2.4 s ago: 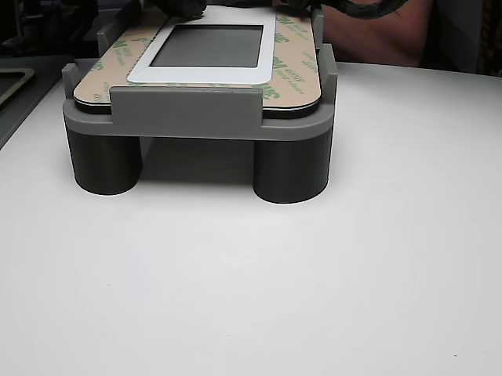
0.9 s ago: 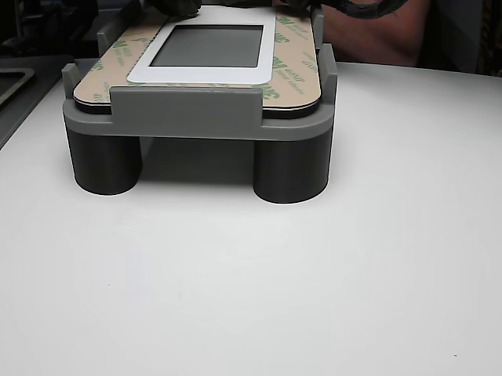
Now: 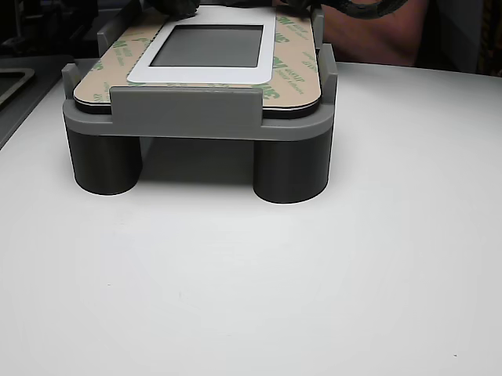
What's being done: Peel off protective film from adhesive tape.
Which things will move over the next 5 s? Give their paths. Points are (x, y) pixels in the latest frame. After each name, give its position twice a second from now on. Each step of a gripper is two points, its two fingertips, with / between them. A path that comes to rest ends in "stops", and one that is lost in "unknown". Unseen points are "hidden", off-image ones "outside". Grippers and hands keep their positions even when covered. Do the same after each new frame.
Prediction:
left gripper: (181, 17)/(195, 14) (180, 16)/(194, 13) (179, 15)/(193, 12) (179, 13)/(193, 11) (179, 12)/(194, 10) (178, 11)/(193, 9) (176, 10)/(190, 7) (173, 8)/(188, 5) (171, 6)/(185, 4) stops

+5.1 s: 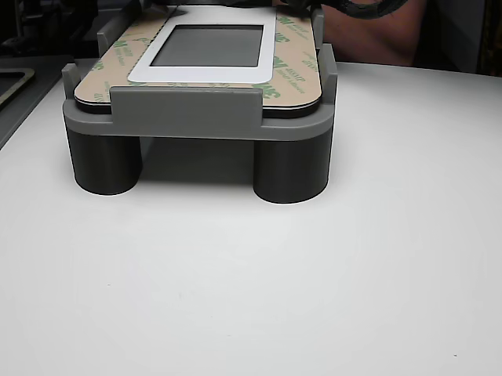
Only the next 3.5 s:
left gripper: (167, 5)/(181, 2) (169, 9)/(184, 6) (172, 13)/(186, 10) (174, 17)/(188, 14) outside outside outside outside

